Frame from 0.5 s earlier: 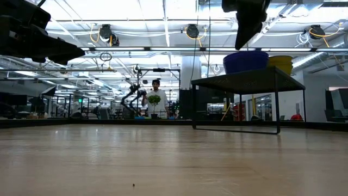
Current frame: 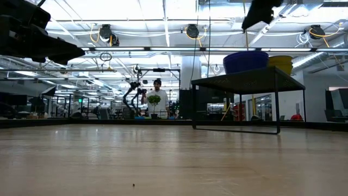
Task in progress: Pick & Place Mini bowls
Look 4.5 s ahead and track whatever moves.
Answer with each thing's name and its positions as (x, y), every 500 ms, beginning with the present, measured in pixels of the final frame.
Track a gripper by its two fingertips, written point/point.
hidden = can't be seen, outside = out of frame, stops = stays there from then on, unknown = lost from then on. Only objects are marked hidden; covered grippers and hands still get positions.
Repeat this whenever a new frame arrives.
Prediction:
right gripper: (242, 28)/(244, 30) (258, 33)/(259, 36) (274, 39)/(275, 41) (278, 43)/(278, 46) stops

